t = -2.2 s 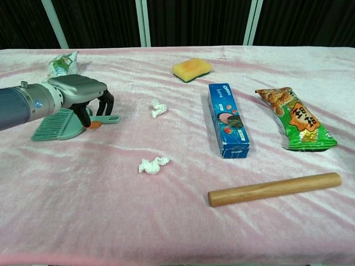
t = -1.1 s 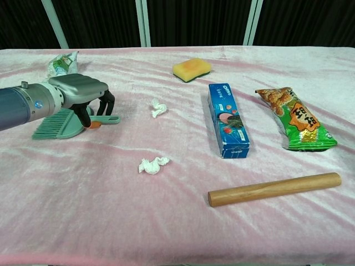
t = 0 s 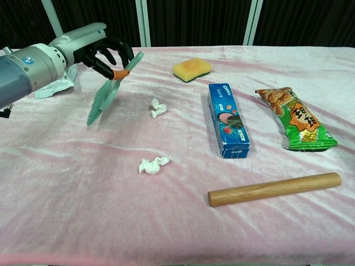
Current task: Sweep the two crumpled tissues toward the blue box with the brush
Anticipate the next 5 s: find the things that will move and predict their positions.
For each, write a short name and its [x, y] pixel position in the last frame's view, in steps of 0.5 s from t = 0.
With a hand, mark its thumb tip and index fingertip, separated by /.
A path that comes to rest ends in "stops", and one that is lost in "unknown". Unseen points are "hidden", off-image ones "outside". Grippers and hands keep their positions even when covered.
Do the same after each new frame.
teal hand brush: [111, 90] [134, 86] [157, 87] [179, 81] [195, 65] [190, 54] [142, 71] [109, 100] [114, 123] [130, 143] [146, 146]
crumpled white tissue: [159, 108] [159, 108] [160, 108] [174, 108] [195, 109] [203, 112] stops
five-fingered robot hand: [129, 72]/[126, 67] [153, 68]/[149, 63] [175, 69]/[171, 64] [194, 59]/[190, 53] [207, 37]/[203, 29] [202, 24]/[198, 15] [162, 49]/[160, 42] [131, 75]/[128, 69] [140, 98]/[137, 93] [158, 120]/[155, 114] [175, 126]/[171, 120]

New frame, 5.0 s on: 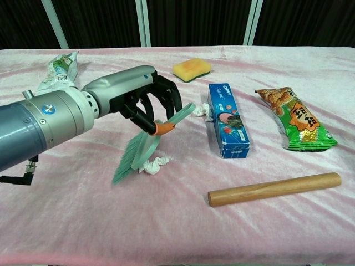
teal hand brush: [146, 146] [173, 140] [204, 111] [224, 73] [193, 113] [183, 132] [197, 133] [224, 113] [217, 78] [155, 86] [89, 106]
crumpled white tissue: [153, 165] [165, 165] [186, 161] [185, 161] [185, 161] [186, 161] [191, 160] [212, 154] stops
five-fingered robot hand: [175, 126]/[171, 120] [199, 118]/[194, 111] [225, 83]/[219, 77] [245, 37]/[237, 30] [218, 89]/[213, 84] [208, 110]/[203, 105] [222, 111]/[215, 105] [247, 87]/[240, 81] [238, 52]/[231, 47] [179, 69]/[175, 63] [116, 96]/[115, 89]

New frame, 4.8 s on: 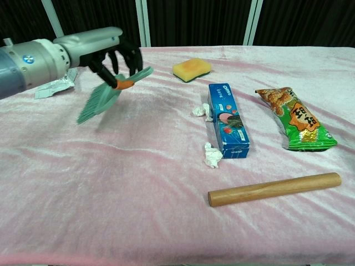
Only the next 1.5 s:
teal hand brush: [108, 95] [72, 119] [82, 130] [82, 130]
five-fingered robot hand: [134, 84]/[132, 76] [98, 113]/[101, 100] [86, 122]/[105, 82] [58, 98]/[74, 52]

